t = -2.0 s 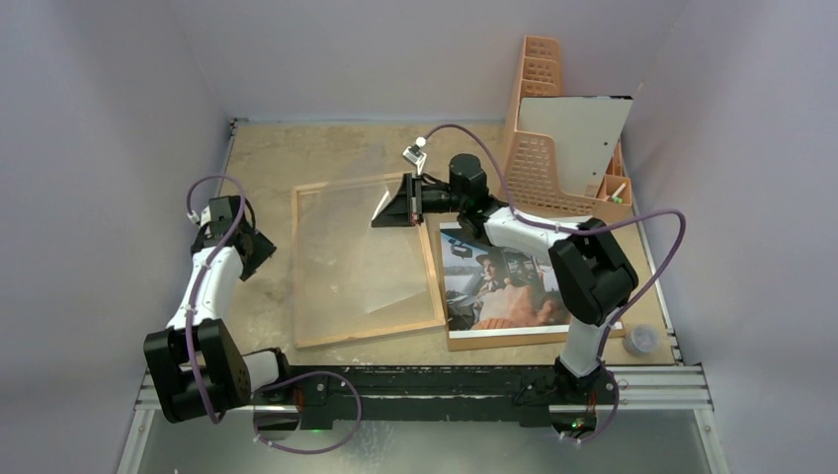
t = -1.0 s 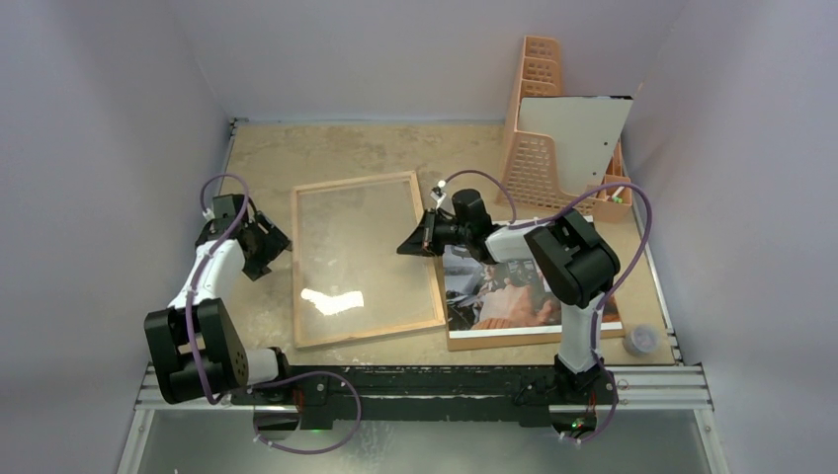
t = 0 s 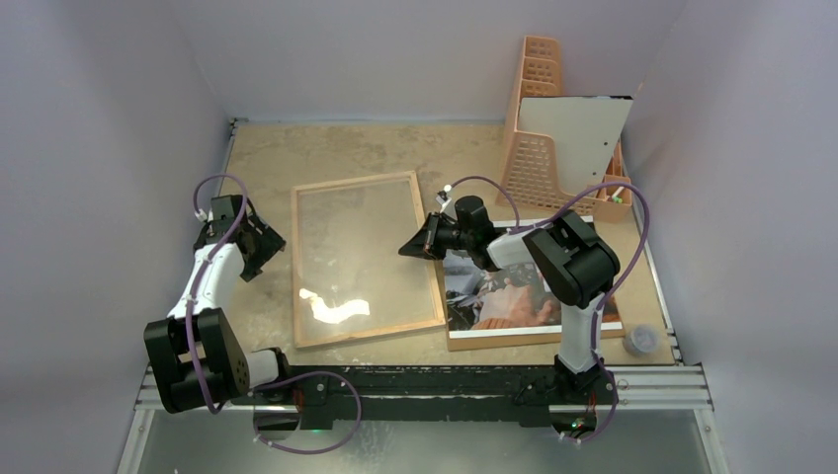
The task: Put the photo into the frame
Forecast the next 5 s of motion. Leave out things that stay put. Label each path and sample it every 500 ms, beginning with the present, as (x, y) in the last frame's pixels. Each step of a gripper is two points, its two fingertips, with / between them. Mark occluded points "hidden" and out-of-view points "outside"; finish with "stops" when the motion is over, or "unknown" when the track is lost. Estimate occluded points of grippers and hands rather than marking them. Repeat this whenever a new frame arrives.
robot's left gripper: (260, 269)/(281, 248) (260, 270)/(281, 249) (261, 271)/(281, 250) (266, 271)/(285, 251) (280, 277)/(293, 263) (293, 269)/(296, 266) (298, 265)/(301, 261) (295, 267)/(301, 261) (265, 253)/(276, 242) (255, 255)/(273, 238) (281, 259)/(300, 240)
robot's right gripper: (400, 250)/(400, 250) (402, 250)/(402, 250) (403, 248)/(403, 248) (405, 246)/(405, 246) (398, 242)/(398, 242) (395, 241)/(397, 242) (395, 236)/(395, 236) (390, 216)/(390, 216) (375, 219)/(375, 219) (380, 232)/(380, 232) (393, 234)/(393, 234)

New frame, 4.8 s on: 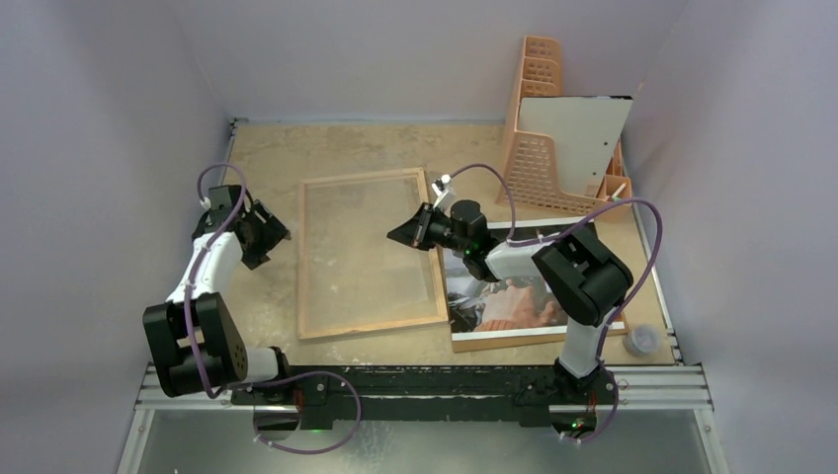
robot's left gripper: (268, 256)/(288, 237) (290, 258)/(306, 241) (293, 263)/(309, 246) (296, 264)/(312, 248) (298, 263)/(313, 247) (299, 263)/(313, 248) (300, 262)/(309, 253) (298, 263)/(310, 252) (297, 262)/(313, 249) (298, 262)/(310, 251) (297, 262)/(306, 254)
robot's right gripper: (389, 233)/(389, 233) (396, 237)/(396, 237) (399, 242)/(399, 242) (400, 243)/(400, 243) (402, 241)/(402, 241) (400, 242)/(400, 242) (398, 240)/(398, 240) (399, 247)/(399, 247) (398, 249)/(398, 249) (398, 251)/(398, 251) (393, 255)/(401, 257)

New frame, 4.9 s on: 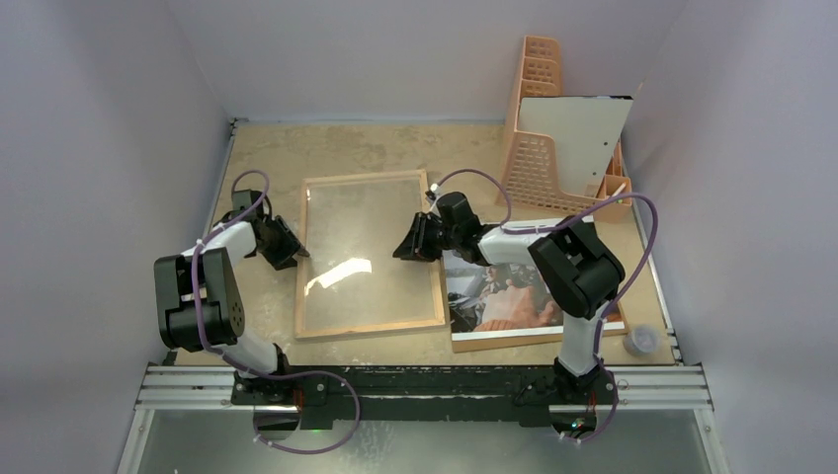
robot's left gripper: (297, 262)/(306, 254) (297, 262)/(305, 255) (296, 264)/(307, 254) (285, 256)/(307, 238) (290, 216)/(310, 199) (297, 209)/(316, 193) (297, 209)/(315, 199) (296, 212)/(317, 201) (291, 220)/(316, 207) (290, 276)/(314, 261) (294, 290)/(310, 280)
robot's right gripper: (394, 254)/(400, 256) (400, 244)/(416, 248) (410, 226)/(428, 229) (397, 226)/(415, 228) (381, 180)/(399, 181) (377, 175)/(394, 176) (380, 189)/(396, 192) (381, 181)/(397, 185) (403, 173)/(428, 175) (415, 241)/(440, 238) (414, 253)/(438, 254)

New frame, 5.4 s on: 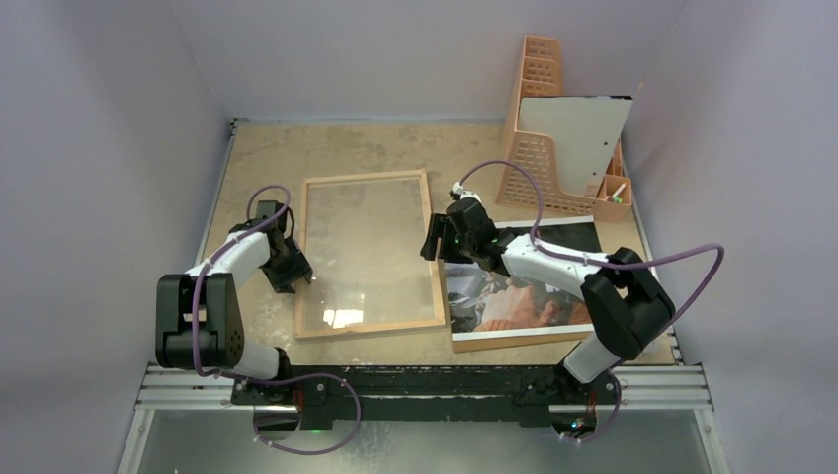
robot's left gripper: (293, 290)/(308, 281) (293, 288)/(309, 278) (267, 276)/(293, 261) (273, 242)/(301, 225) (313, 231)/(336, 216) (317, 238)/(339, 223) (318, 240)/(340, 226) (351, 248)/(372, 237) (420, 289)/(442, 283) (448, 307)/(468, 304) (450, 309)/(468, 304)
robot's right gripper: (422, 252)/(445, 254) (415, 265)/(435, 265) (407, 268)/(425, 268) (425, 232)/(451, 233) (442, 272)/(475, 267) (437, 292)/(467, 285) (439, 292)/(444, 291) (432, 269)/(447, 269) (484, 265)/(511, 277) (494, 272)/(518, 286) (491, 268)/(514, 282)

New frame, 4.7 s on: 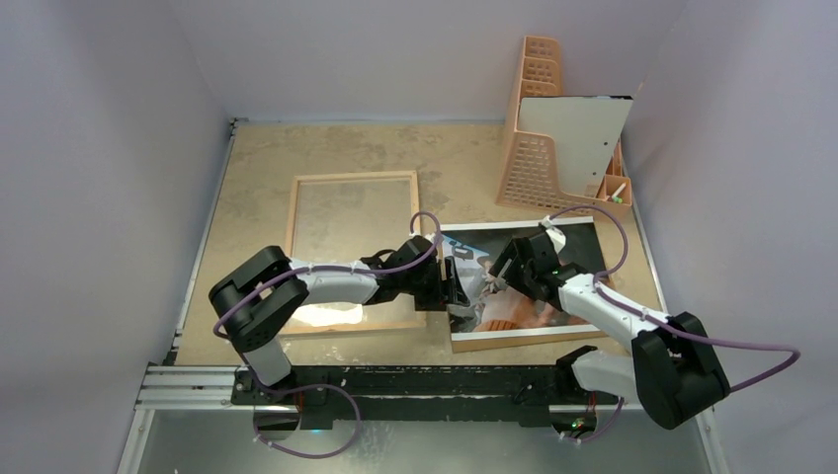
photo print with white back: (528, 278) (528, 278) (528, 277) (528, 276) (528, 276) (527, 274) (511, 259) (484, 236) (451, 184) (399, 160) (387, 182)
robot's left gripper: (447, 307)/(468, 303) (450, 309)/(466, 305) (450, 308)/(463, 305) (452, 305)/(466, 301) (456, 314)/(468, 306) (466, 312)/(473, 306) (464, 299)/(465, 298) (422, 249)/(424, 249) (389, 207)/(391, 206) (365, 195)/(366, 194) (359, 202)/(361, 201)
robot's right gripper: (492, 270)/(516, 284) (491, 268)/(514, 282) (490, 267)/(512, 280) (490, 267)/(512, 280) (490, 267)/(511, 280) (489, 266)/(511, 279) (488, 254)/(512, 265) (478, 208)/(507, 209) (431, 219)/(462, 202) (393, 249)/(420, 217) (384, 246)/(404, 218)

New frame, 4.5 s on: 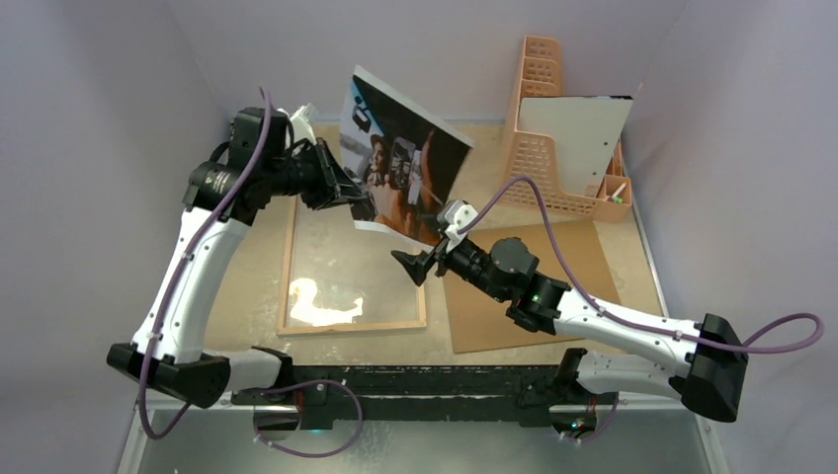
photo print with white back: (399, 160) (388, 182) (376, 204) (364, 223) (339, 205) (342, 199) (350, 230) (349, 249) stops
robot's left gripper: (364, 195)/(366, 194) (359, 202)/(361, 201) (354, 210)/(356, 208) (339, 209)/(361, 187) (260, 151)/(287, 142) (253, 156)/(291, 150) (266, 178)/(307, 167) (274, 193)/(315, 180) (278, 198)/(318, 184) (279, 202)/(320, 188) (281, 204)/(321, 190)
robot's right gripper: (392, 249)/(419, 217) (384, 246)/(403, 218) (387, 247)/(395, 233) (390, 240)/(390, 240) (366, 210)/(366, 210) (366, 173)/(366, 173) (388, 226)/(388, 226) (385, 226)/(385, 226) (389, 224)/(389, 224) (394, 226)/(394, 226) (389, 224)/(398, 228)

